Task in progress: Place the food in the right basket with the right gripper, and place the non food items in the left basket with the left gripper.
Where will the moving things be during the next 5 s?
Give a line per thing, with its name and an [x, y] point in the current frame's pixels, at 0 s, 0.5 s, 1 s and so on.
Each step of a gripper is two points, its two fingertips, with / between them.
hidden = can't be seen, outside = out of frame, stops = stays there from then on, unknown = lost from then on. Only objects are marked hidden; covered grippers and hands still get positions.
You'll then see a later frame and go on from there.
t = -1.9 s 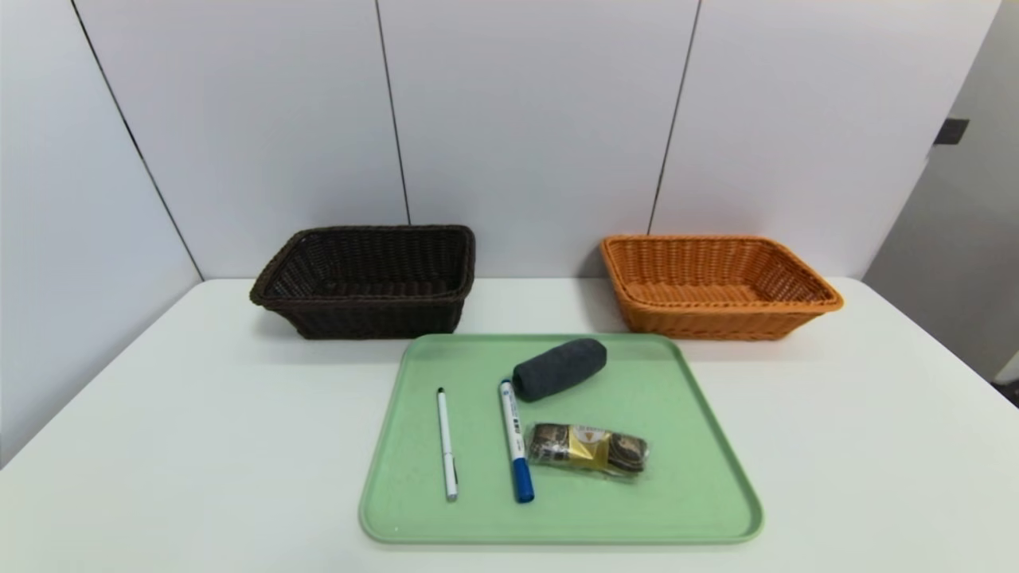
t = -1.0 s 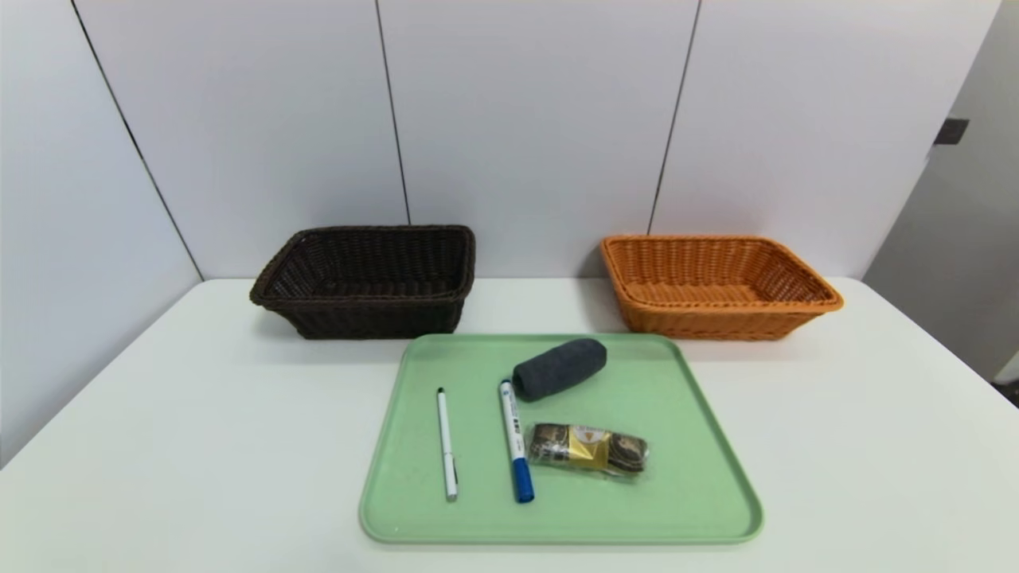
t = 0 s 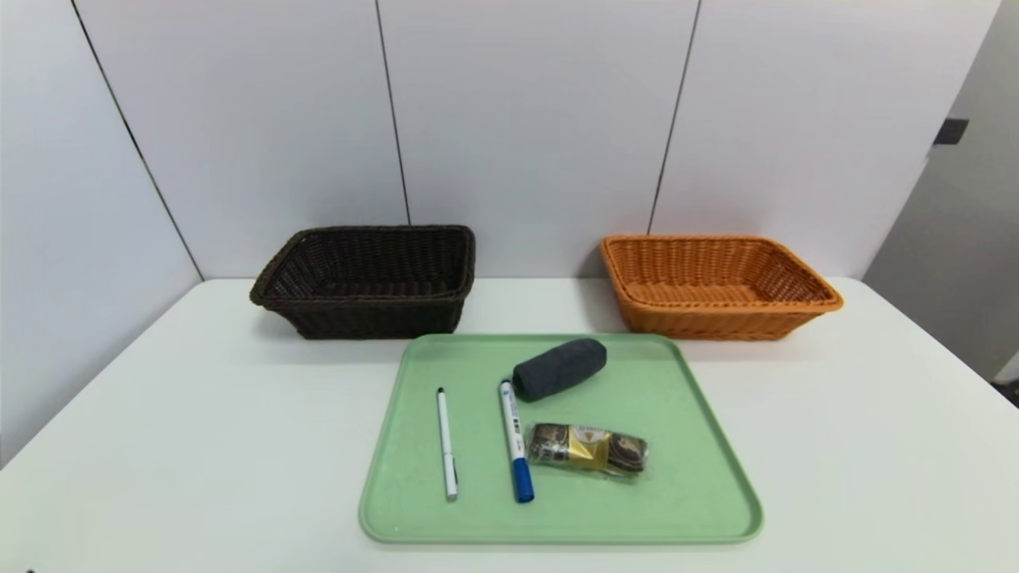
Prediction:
robot's left gripper: outside outside/[90, 406] [73, 323]/[176, 331] [174, 310]/[260, 319] [194, 323]/[285, 324] [273, 339]/[369, 319] [358, 372]/[454, 356] [393, 398]/[482, 389] [397, 413]/[482, 404] [397, 420]/[481, 413] [400, 427]/[482, 421]
robot's right gripper: outside outside [949, 394]/outside [875, 345]/[947, 321] [813, 323]/[882, 305] [780, 314]/[846, 299] [768, 316]/[835, 304] [768, 325]/[834, 314] stops

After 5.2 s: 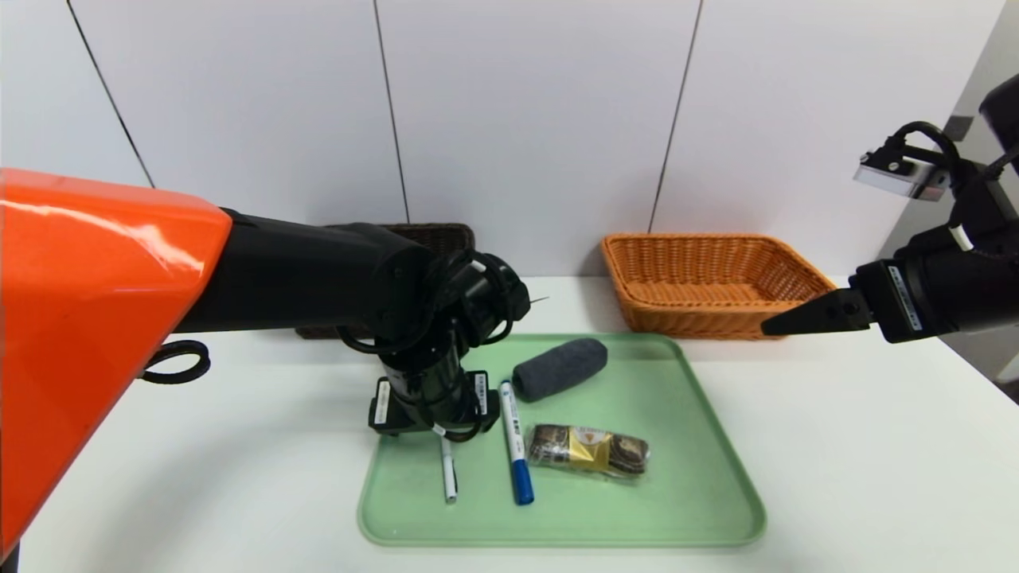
thin white pen: [446, 444] [442, 437] [438, 430] [420, 409] [353, 319] [326, 256] [327, 236] [331, 245] [347, 259] [358, 274] [365, 291]
robot's left gripper: [400, 428]/[482, 422] [417, 429]/[464, 425] [439, 428]/[442, 427] [430, 390]/[434, 390] [363, 296]/[366, 296] [329, 242]/[331, 244] [331, 233]/[332, 235] [337, 243]/[338, 245] [358, 253]/[359, 255] [360, 250]/[370, 272] [355, 211]/[394, 236]
robot's right gripper: [772, 331]/[838, 320] [773, 330]/[839, 319] [775, 330]/[840, 319] [777, 333]/[842, 322] [775, 336]/[839, 324] [773, 345]/[836, 332] [772, 346]/[835, 334] [769, 355]/[832, 342] [769, 360]/[832, 347] stops

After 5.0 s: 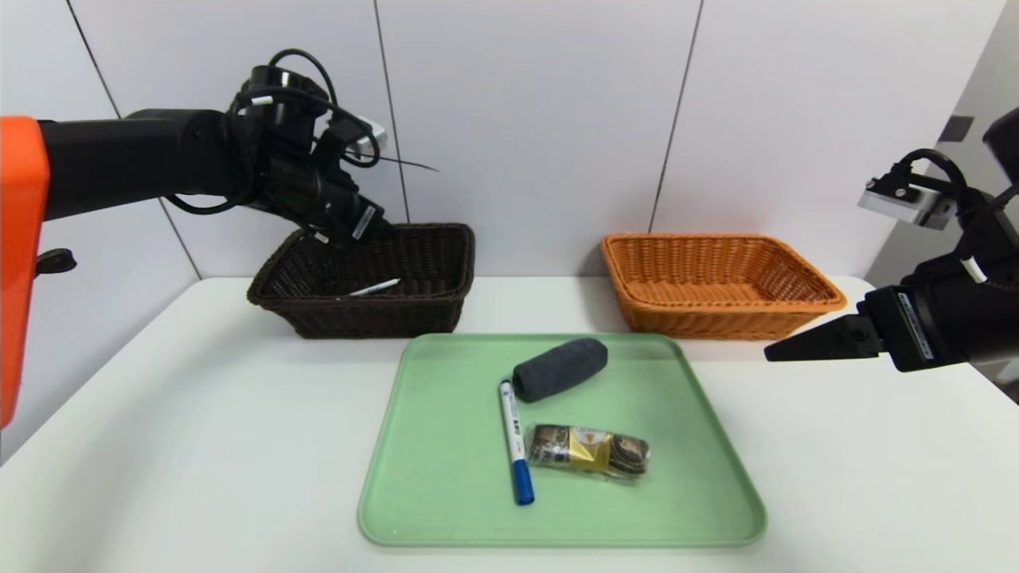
blue-capped marker: [516, 441] [516, 441] [516, 441] [516, 441] [516, 441] [516, 441] [516, 441] [516, 441] [513, 441] [493, 444] [474, 406]
robot's left gripper: [355, 211]/[394, 236] [378, 215]/[442, 216] [394, 263]/[477, 253] [417, 328]/[506, 313] [432, 370]/[519, 368] [440, 394]/[525, 393] [449, 408]/[533, 407] [451, 416]/[533, 416] [460, 424]/[529, 424] [491, 425]/[498, 425] [485, 407]/[492, 407]

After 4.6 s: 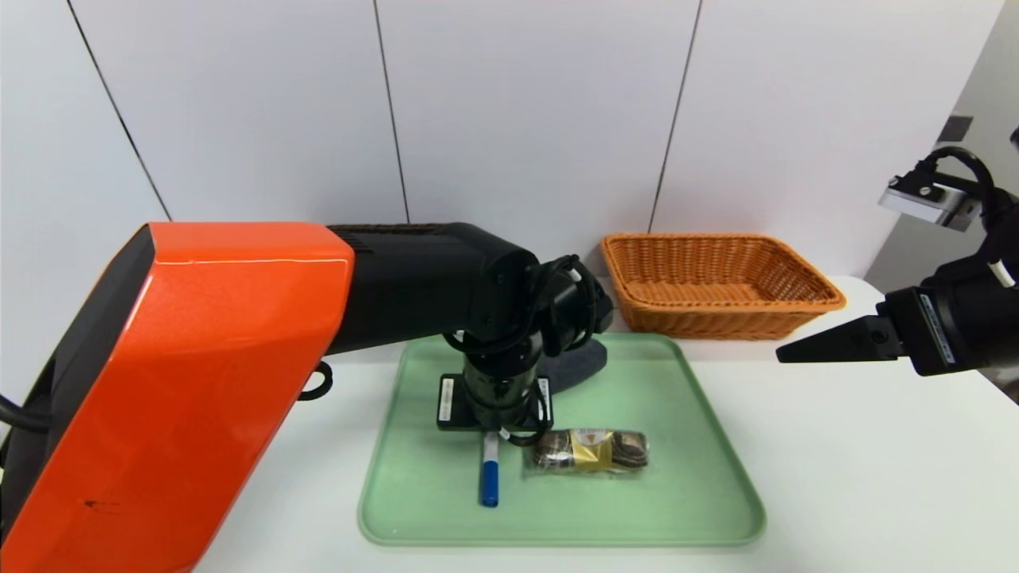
blue-capped marker: [492, 444] [470, 396] [407, 319] [341, 240] [346, 234] [367, 262] [379, 290] [382, 299] [382, 299] [382, 299] hidden
robot's left gripper: [490, 425]/[497, 425] [477, 388]/[484, 389] [383, 257]/[390, 259] [344, 211]/[348, 215] [354, 230]/[355, 236] [377, 257]/[378, 262] [379, 250]/[386, 284] [364, 190]/[399, 234] [409, 192]/[472, 221] [517, 241]/[580, 298] [555, 300]/[609, 366]
robot's right gripper: [788, 359]/[851, 352] [792, 357]/[856, 351] [794, 359]/[856, 353] [795, 360]/[857, 353] [794, 360]/[856, 352] [792, 367]/[853, 360] [792, 370]/[854, 363] [797, 373]/[859, 365] [804, 371]/[866, 364] [817, 364]/[881, 360] [833, 359]/[897, 360]

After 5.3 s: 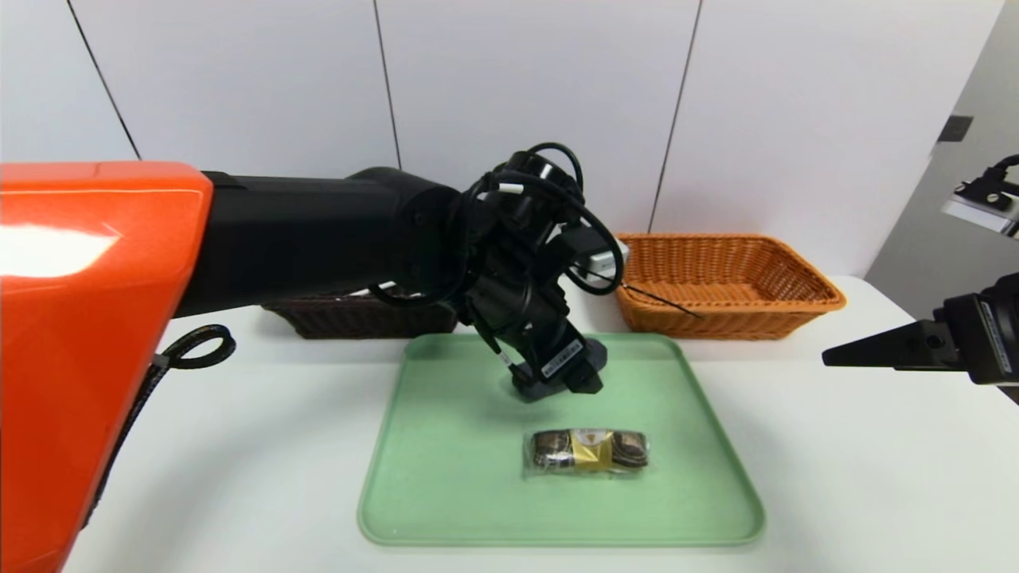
rolled gray cloth: [559, 369] [559, 369] [559, 369] [561, 361] [529, 326] [468, 269] [406, 211] [392, 231] [385, 263] [379, 288] [379, 288]
robot's left gripper: [548, 322]/[599, 383] [537, 337]/[585, 391] [530, 350]/[578, 399] [541, 365]/[561, 386] [551, 325]/[559, 333] [509, 224]/[519, 231] [393, 209]/[401, 216] [371, 244]/[387, 259] [362, 239]/[397, 267] [328, 199]/[386, 217] [302, 246]/[372, 275]
robot's right gripper: [833, 363]/[897, 365] [836, 365]/[899, 367] [836, 368]/[899, 369] [835, 367]/[899, 369] [832, 364]/[895, 365] [831, 363]/[892, 364] [832, 364]/[893, 365] [833, 364]/[893, 365] [831, 363]/[892, 364] [813, 349]/[863, 342] [753, 350]/[793, 323]

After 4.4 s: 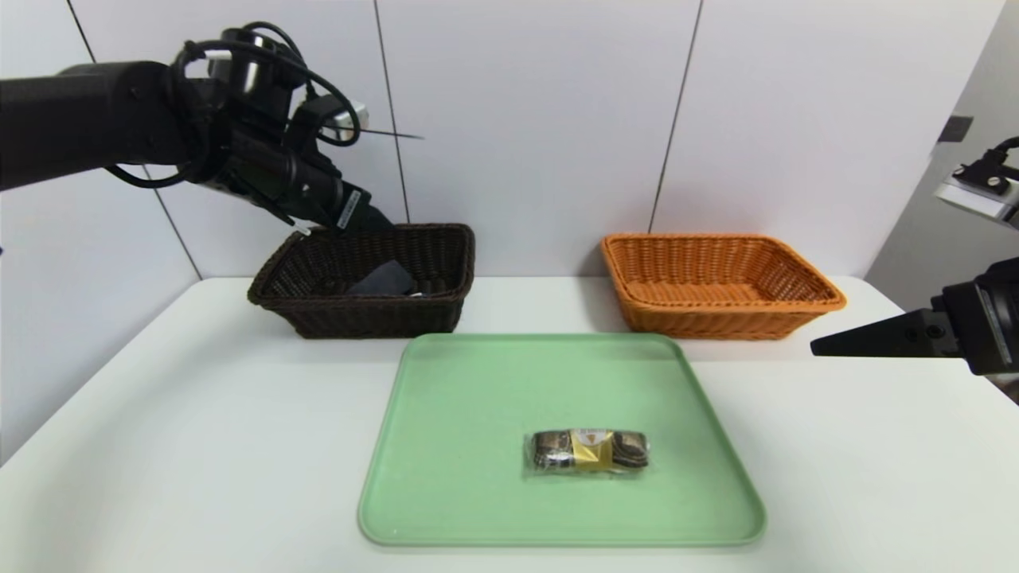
wrapped snack with gold label: [588, 450] [588, 450] [588, 450] [588, 450] [588, 450] [588, 451] [588, 455] [588, 460] [593, 451] [639, 370] [691, 305]
robot's left gripper: [338, 204]/[390, 226] [309, 224]/[378, 248] [266, 340]/[333, 397] [250, 379]/[305, 469] [246, 379]/[302, 470] [246, 381]/[300, 472] [246, 380]/[301, 472] [252, 372]/[307, 462] stops
robot's right gripper: [820, 352]/[873, 350] [767, 348]/[809, 325] [699, 380]/[729, 328] [664, 439]/[675, 362] [602, 452]/[614, 374] [596, 487]/[602, 404] [584, 507]/[590, 423] [585, 487]/[588, 446] [590, 465]/[591, 458] [628, 377]/[629, 370] [699, 270]/[701, 264]

